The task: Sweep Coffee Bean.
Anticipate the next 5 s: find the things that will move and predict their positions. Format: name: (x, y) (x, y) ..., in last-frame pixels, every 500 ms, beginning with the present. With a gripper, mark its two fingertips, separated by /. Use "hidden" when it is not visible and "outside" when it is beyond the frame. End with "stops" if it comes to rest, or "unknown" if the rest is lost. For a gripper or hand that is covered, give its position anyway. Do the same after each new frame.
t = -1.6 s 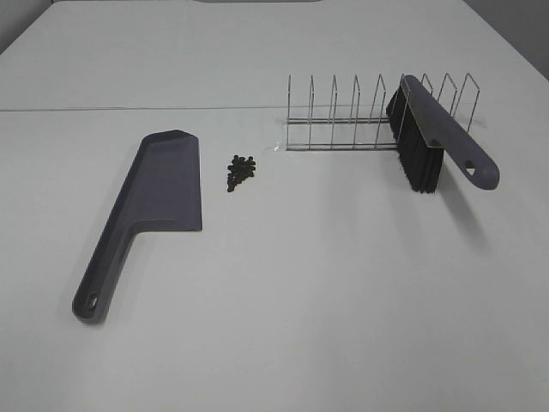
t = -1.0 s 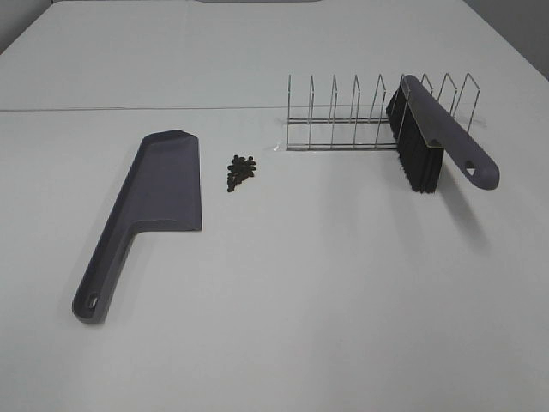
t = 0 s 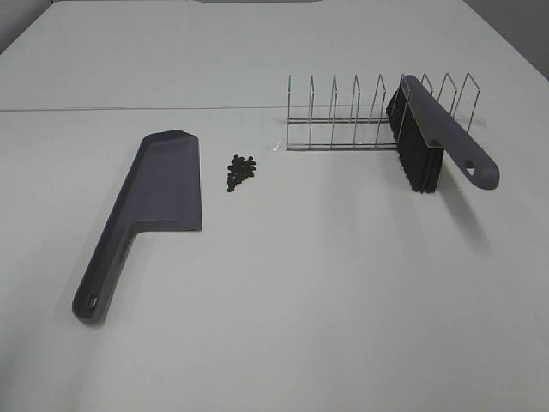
dark gray dustpan: (146, 212) (146, 212) (146, 212) (146, 212) (146, 212) (146, 212) (147, 209) (133, 176) (120, 148) (114, 148) (114, 148)
left gripper: outside outside (4, 220)/(65, 221) (41, 255)/(103, 256) (70, 251)/(133, 252) (90, 252)/(139, 255) (97, 242)/(129, 246) (82, 213)/(116, 216) (68, 187)/(104, 190) (60, 186)/(97, 190) (60, 186)/(97, 190)

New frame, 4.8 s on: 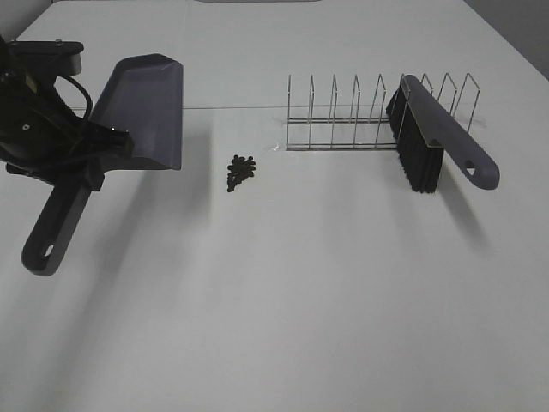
dark gray dustpan: (114, 148) (114, 148) (114, 148) (114, 148) (114, 148) (114, 148) (114, 148) (118, 174) (121, 200) (126, 221) (137, 220)
gray brush with black bristles: (433, 136) (433, 136) (433, 136) (433, 136) (437, 137) (438, 136) (438, 108) (432, 127) (425, 146) (416, 163) (375, 180)
left gripper: (60, 186)/(97, 190) (60, 186)/(97, 190) (60, 186)/(97, 190) (60, 186)/(97, 190) (60, 186)/(97, 190) (60, 186)/(97, 190) (60, 186)/(97, 190) (65, 209)/(100, 213) (69, 232)/(103, 236) (75, 252)/(107, 257) (86, 252)/(118, 257)
right gripper: outside outside (490, 56)/(546, 58) (438, 86)/(483, 88) (416, 118)/(456, 120) (415, 126)/(444, 125) (416, 100)/(446, 100) (405, 119)/(436, 117) (395, 137)/(426, 135) (382, 154)/(415, 151) (340, 171)/(370, 168)

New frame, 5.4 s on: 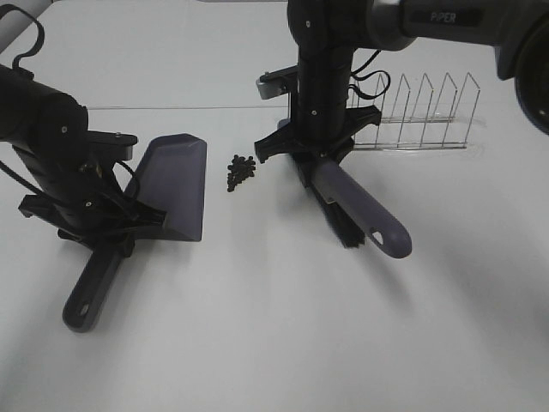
dark gray dustpan: (146, 220) (146, 220) (146, 220) (145, 217) (144, 204) (142, 190) (143, 183) (145, 186) stops
gray brush with black bristles: (342, 194) (284, 197) (235, 174) (281, 123) (353, 143) (425, 163) (470, 174) (467, 168) (456, 157) (454, 143) (449, 144)
pile of coffee beans: (240, 171) (222, 180) (156, 206) (145, 207) (142, 193) (140, 179) (140, 172) (143, 174) stops
left gripper: (95, 251)/(127, 256) (95, 251)/(127, 256) (95, 251)/(127, 256) (95, 249)/(127, 253) (93, 236)/(126, 241) (90, 224)/(124, 228) (90, 217)/(125, 222) stops
right gripper: (307, 185)/(335, 181) (247, 190)/(274, 186) (204, 165)/(234, 163) (250, 117)/(281, 113) (322, 138)/(354, 134) (393, 160)/(427, 156) (439, 170)/(474, 167) (436, 163)/(469, 160) (427, 151)/(460, 150) (428, 139)/(459, 137) (425, 138)/(455, 137)

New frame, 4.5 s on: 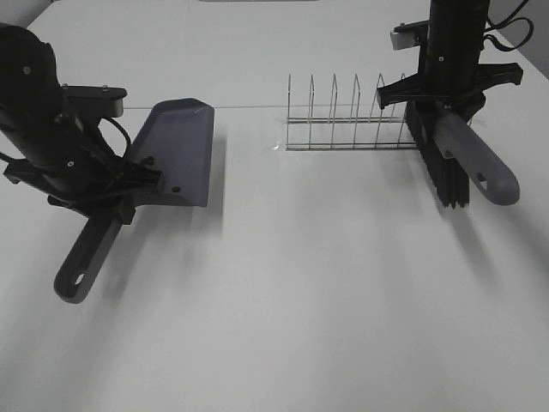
dark gray dustpan: (147, 187) (147, 188) (147, 188) (148, 188) (150, 186) (154, 188) (168, 204) (181, 220) (189, 230) stops
gray brush with black bristles: (454, 143) (450, 144) (446, 144) (436, 140) (432, 137) stops
pile of coffee beans: (145, 175) (145, 176) (146, 176) (146, 176) (148, 174) (152, 176) (164, 195) (176, 213) (183, 224) stops
left gripper: (91, 219)/(127, 224) (91, 219)/(127, 224) (92, 219)/(128, 224) (92, 219)/(128, 224) (95, 218)/(131, 223) (100, 220)/(137, 225) (111, 236)/(151, 240) (123, 252)/(166, 255) (105, 225)/(154, 229) outside outside
right gripper: (428, 139)/(460, 137) (425, 138)/(455, 137) (422, 137)/(450, 137) (414, 129)/(442, 129) (415, 109)/(456, 107) (420, 94)/(470, 90) (434, 95)/(489, 91) (449, 97)/(508, 92) (476, 107)/(532, 103) outside outside

